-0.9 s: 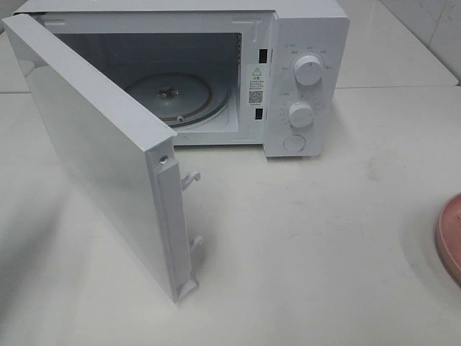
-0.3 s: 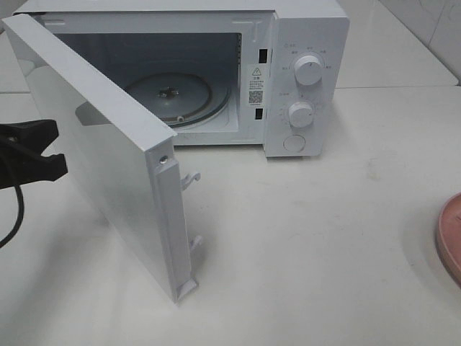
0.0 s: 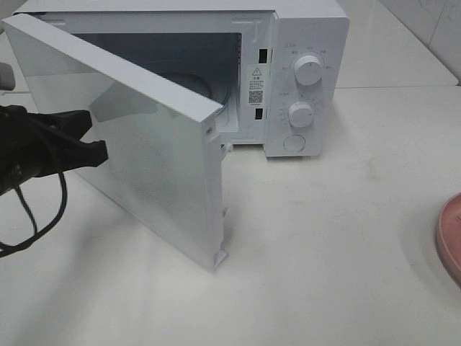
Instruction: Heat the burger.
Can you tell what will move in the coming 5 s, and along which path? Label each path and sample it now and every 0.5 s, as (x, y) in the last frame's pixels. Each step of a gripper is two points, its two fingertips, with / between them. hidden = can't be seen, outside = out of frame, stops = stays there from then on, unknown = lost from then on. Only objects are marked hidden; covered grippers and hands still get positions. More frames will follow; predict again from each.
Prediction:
white microwave door: (121, 137) (146, 109) (148, 93) (148, 89) stops
black robot gripper: (106, 151)/(90, 120) (169, 124)/(141, 99) (216, 92)/(178, 74) (255, 95)/(217, 79) (269, 100)/(231, 84) (274, 157)/(257, 135) (239, 244)/(239, 208) (141, 250)/(140, 211) outside outside outside

